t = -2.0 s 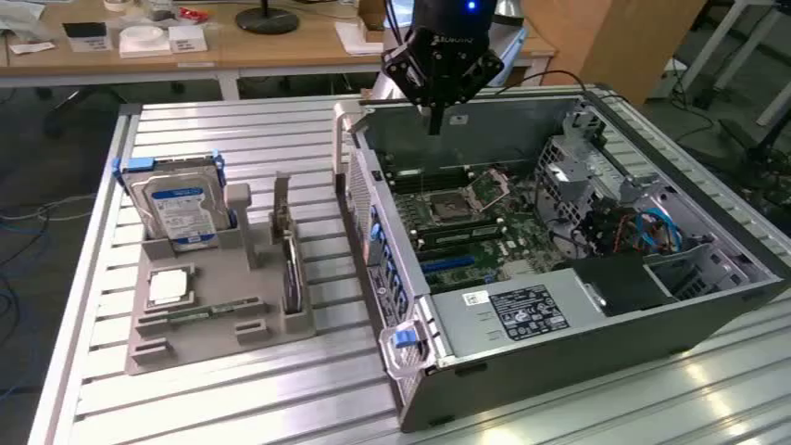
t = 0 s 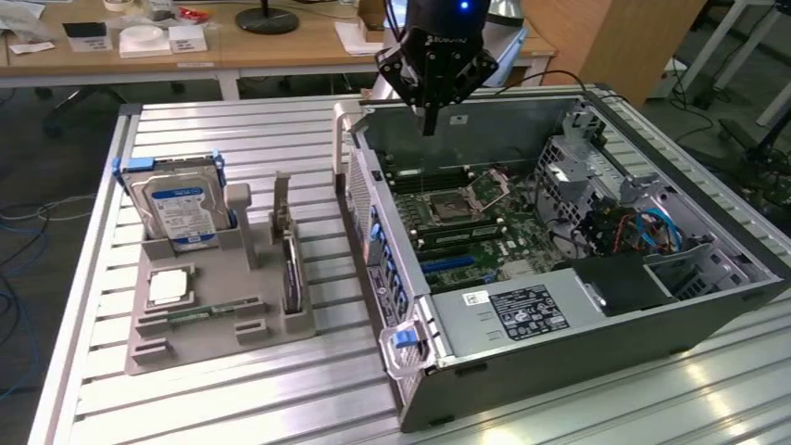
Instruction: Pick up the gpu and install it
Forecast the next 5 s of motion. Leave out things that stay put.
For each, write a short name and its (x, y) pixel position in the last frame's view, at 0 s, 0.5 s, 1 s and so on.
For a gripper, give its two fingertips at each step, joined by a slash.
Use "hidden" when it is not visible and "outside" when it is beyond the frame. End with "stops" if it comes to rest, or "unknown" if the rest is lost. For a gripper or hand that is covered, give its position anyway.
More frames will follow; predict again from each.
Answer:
gripper: (425, 132)/(424, 132) (422, 132)/(422, 132) (420, 132)/(420, 132) (418, 132)/(418, 133) (416, 133)/(416, 133) (414, 133)/(413, 133) (412, 133)/(412, 133) (410, 133)/(410, 133) (409, 133)/(408, 133) stops

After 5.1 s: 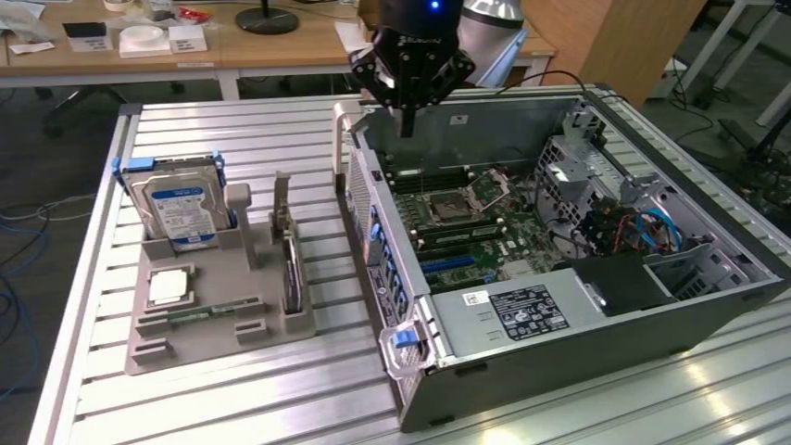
gripper: (403, 134)/(403, 134) (400, 134)/(400, 134) (398, 134)/(397, 134) (395, 135)/(394, 135) (392, 135)/(391, 135) (389, 135)/(389, 135) (387, 135)/(386, 135) (384, 136)/(384, 136) (382, 136)/(381, 136) stops

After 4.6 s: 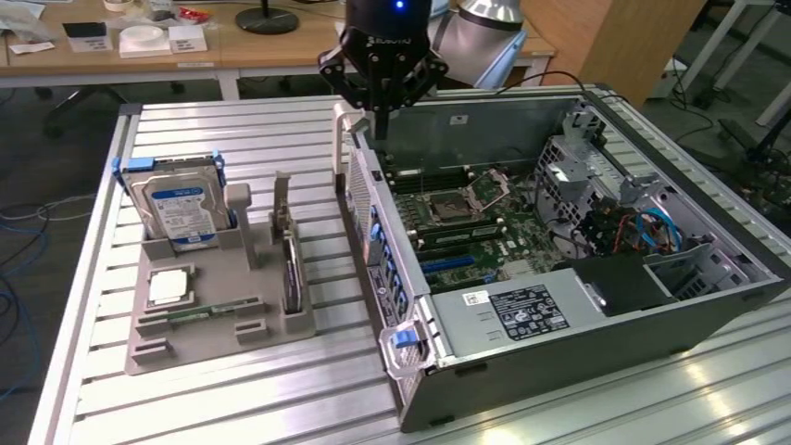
gripper: (378, 136)/(378, 136) (376, 136)/(375, 136) (374, 137)/(373, 137) (371, 137)/(371, 137) (369, 137)/(368, 137) (366, 137)/(365, 137) (363, 138)/(363, 138) (361, 138)/(360, 138) (358, 138)/(358, 138) stops

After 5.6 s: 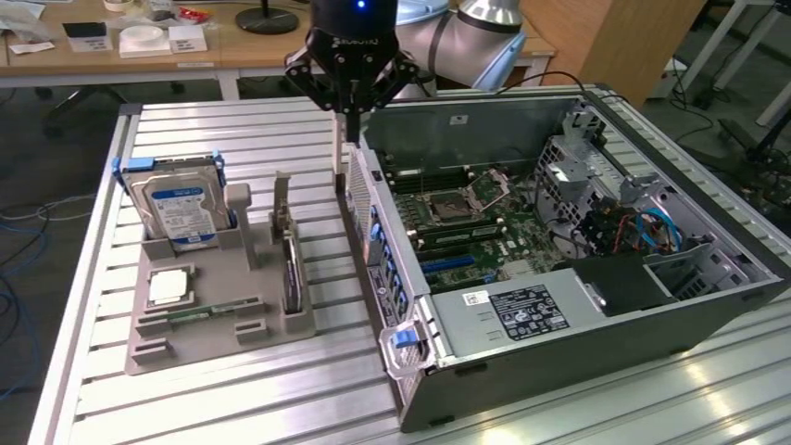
gripper: (351, 139)/(351, 139) (348, 139)/(348, 139) (346, 139)/(345, 139) (343, 139)/(343, 139) (341, 140)/(341, 140) (339, 140)/(339, 140) (337, 140)/(336, 140) (334, 140)/(334, 140) (332, 140)/(331, 140) stops

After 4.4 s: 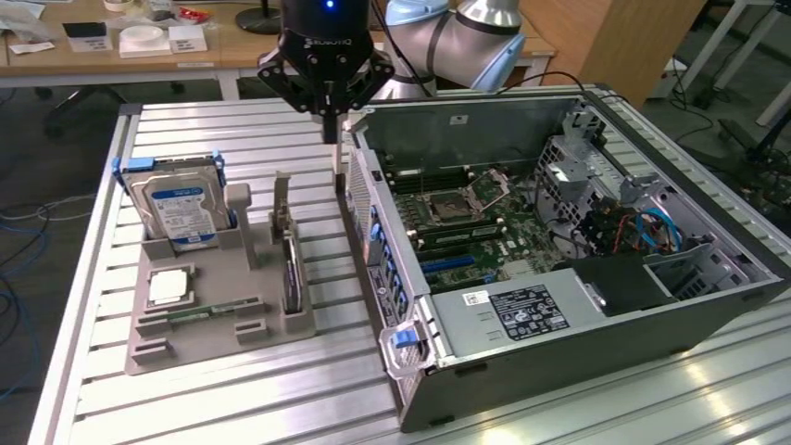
gripper: (329, 141)/(329, 141) (327, 141)/(326, 141) (323, 141)/(322, 141) (320, 141)/(320, 141) (317, 142)/(317, 142) (314, 142)/(313, 142) (310, 142)/(310, 142) (306, 143)/(306, 143) (303, 143)/(302, 143) (299, 143)/(298, 143) (295, 144)/(294, 144)

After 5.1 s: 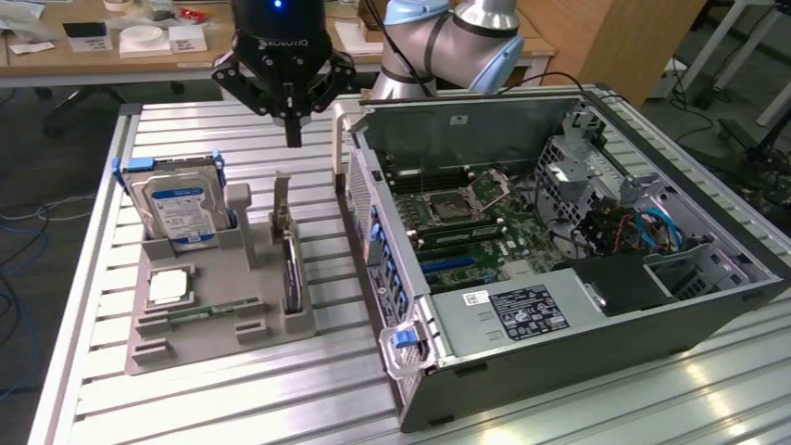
gripper: (294, 144)/(293, 144) (290, 144)/(290, 144) (286, 145)/(286, 145) (283, 145)/(282, 145) (279, 145)/(279, 145) (276, 145)/(276, 145) (276, 145)/(276, 145) (276, 145)/(276, 145) (283, 145)/(270, 146) (292, 144)/(260, 146) (300, 142)/(251, 145)

